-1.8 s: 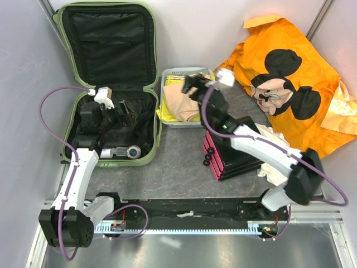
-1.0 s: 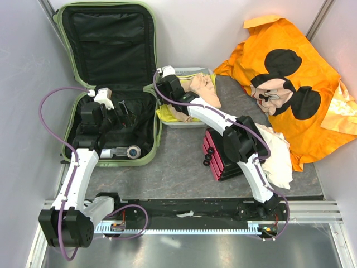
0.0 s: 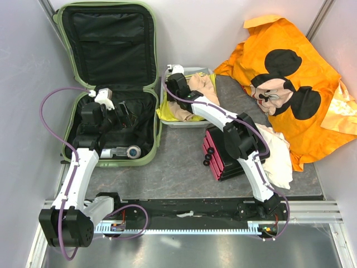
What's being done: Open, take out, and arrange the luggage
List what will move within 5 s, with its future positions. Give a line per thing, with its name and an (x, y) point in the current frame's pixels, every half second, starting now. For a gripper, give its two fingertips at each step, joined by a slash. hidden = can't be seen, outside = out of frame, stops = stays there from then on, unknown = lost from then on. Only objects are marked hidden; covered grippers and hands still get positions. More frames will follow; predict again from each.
beige garment: (194, 98) (190, 95) stops
robot's left gripper: (119, 118)/(135, 116) (120, 118)/(136, 116) (120, 118)/(136, 116) (120, 118)/(136, 116) (121, 119)/(137, 116) (121, 119)/(137, 117) (121, 119)/(137, 117) (121, 119)/(137, 117) (128, 119)/(145, 120) (133, 122)/(149, 124) (130, 126)/(146, 126)
robot's right gripper: (170, 93)/(170, 93) (167, 85)/(169, 85) (169, 82)/(169, 82) (175, 77)/(175, 77) (177, 77)/(178, 78) (172, 71)/(183, 74) (186, 100)/(194, 100) (180, 104)/(191, 104) (184, 108)/(201, 105) (230, 116)/(249, 118) (252, 88)/(266, 98)

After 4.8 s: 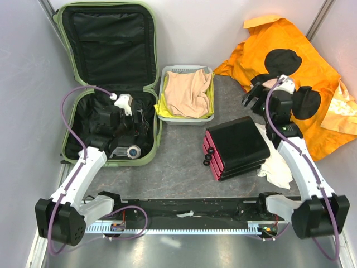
pink drawer with black knob: (235, 145) (235, 145) (235, 145) (235, 145) (235, 145) (235, 145) (233, 145) (227, 146) (222, 147) (217, 148) (216, 148)
robot's left gripper: (131, 124)/(148, 125) (130, 137)/(145, 134) (162, 132)/(175, 139) (191, 138)/(203, 148) (202, 146)/(212, 158) (206, 144)/(216, 155) (209, 148)/(213, 152) (197, 152)/(201, 156) (192, 154)/(196, 158) (176, 148)/(190, 160) (149, 120)/(166, 123)
robot's right gripper: (244, 95)/(260, 102) (258, 76)/(272, 88) (258, 79)/(272, 92) (267, 79)/(284, 89) (253, 83)/(269, 89) (248, 83)/(264, 88) (246, 84)/(260, 89) stops

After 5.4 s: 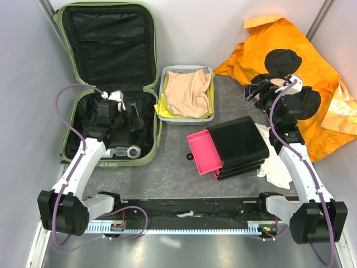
pink drawer with black knob: (215, 149) (215, 149) (214, 149) (214, 149) (213, 149) (212, 150) (210, 150) (209, 150) stops
round jar with blue lid: (133, 152) (133, 152) (133, 152) hidden hidden hidden (195, 141) (194, 145) (193, 152) (193, 158) (192, 160)
robot's left gripper: (125, 126)/(143, 122) (124, 146)/(141, 142) (124, 159)/(139, 155) (121, 141)/(135, 137) (132, 133)/(144, 131) (173, 143)/(184, 146) (193, 140)/(204, 144) (197, 144)/(208, 147) (198, 146)/(211, 149) (199, 144)/(213, 147) (186, 127)/(202, 132)

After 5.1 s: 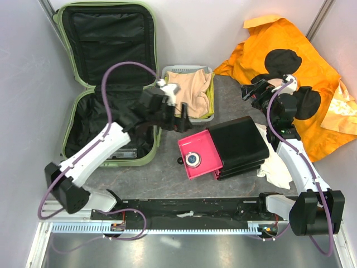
clear plastic bottle: (124, 153) (124, 153) (124, 153) (123, 149) (124, 144) (125, 138) (132, 135) (152, 135) (183, 137) (203, 144) (205, 148)
robot's left gripper: (175, 123)/(191, 126) (120, 151)/(138, 145) (111, 156)/(127, 148) (119, 152)/(126, 148) (115, 132)/(122, 128) (116, 133)/(123, 130) (123, 129)/(130, 127) (142, 127)/(148, 127) (177, 128)/(182, 129) (199, 135)/(204, 135) (202, 139)/(207, 139)
robot's right gripper: (242, 85)/(255, 92) (248, 84)/(263, 90) (249, 84)/(264, 91) (250, 83)/(265, 90) (249, 83)/(264, 90) stops

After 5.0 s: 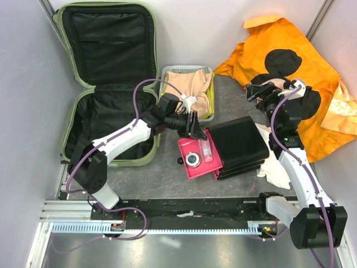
black drawer cabinet: (237, 148) (237, 148) (237, 148) (237, 148) (237, 148) (237, 148) (240, 148) (245, 147) stops
pink drawer with black knob: (207, 151) (206, 151) (206, 151) (206, 151) (206, 151) (206, 151) (208, 151) (214, 151) stops
round jar with blue lid: (192, 160) (191, 159) (191, 159) (191, 159) (191, 159) (191, 159) (193, 158) (198, 158) (201, 158) stops
clear plastic bottle: (205, 148) (204, 150) (204, 151) (204, 151) (204, 151) (204, 151) (206, 150) (211, 150) stops
white cloth: (274, 156) (274, 156) (274, 156) (274, 156) (274, 156) (274, 156) (275, 157) (279, 158) stops
robot's left gripper: (202, 139)/(207, 139) (202, 141)/(207, 140) (201, 140)/(208, 139) (196, 134)/(206, 134) (168, 137)/(179, 137) (168, 153)/(177, 153) (175, 151)/(183, 152) (181, 150)/(188, 152) (184, 151)/(190, 153) (196, 140)/(202, 142) (180, 149)/(188, 153)
robot's right gripper: (248, 85)/(262, 92) (248, 85)/(262, 91) (248, 85)/(262, 91) (248, 85)/(262, 91) (248, 84)/(261, 91) (246, 84)/(259, 91) (245, 84)/(258, 91) (247, 87)/(261, 94) (256, 105)/(273, 112) (247, 117)/(263, 123) (246, 118)/(262, 123)

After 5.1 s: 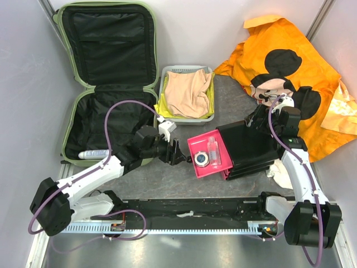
black drawer cabinet: (247, 149) (247, 149) (248, 149) (248, 149) (248, 149) (237, 149) (229, 148) stops
pink drawer with black knob: (216, 151) (216, 151) (218, 152) (218, 152) (218, 152) (222, 148) (227, 144) stops
round jar with blue lid: (201, 159) (201, 159) (202, 160) (202, 160) (202, 160) (207, 154) hidden hidden hidden hidden hidden
white cloth: (281, 159) (281, 159) (281, 159) (281, 159) (281, 159) (275, 160) (272, 160) stops
robot's left gripper: (178, 153)/(187, 158) (181, 153)/(186, 159) (185, 155)/(189, 162) (190, 157)/(194, 165) (192, 159)/(195, 163) (195, 153)/(198, 157) (205, 147)/(208, 151) (193, 131)/(202, 141) (151, 128)/(163, 130) (129, 142)/(143, 137) (128, 133)/(141, 128)
robot's right gripper: (245, 118)/(261, 122) (245, 117)/(260, 122) (244, 116)/(260, 120) (244, 116)/(259, 119) (244, 115)/(259, 119) (235, 115)/(249, 118) (229, 114)/(242, 117) (229, 114)/(243, 117) (228, 115)/(243, 119) (233, 118)/(250, 121) (211, 105)/(227, 96)

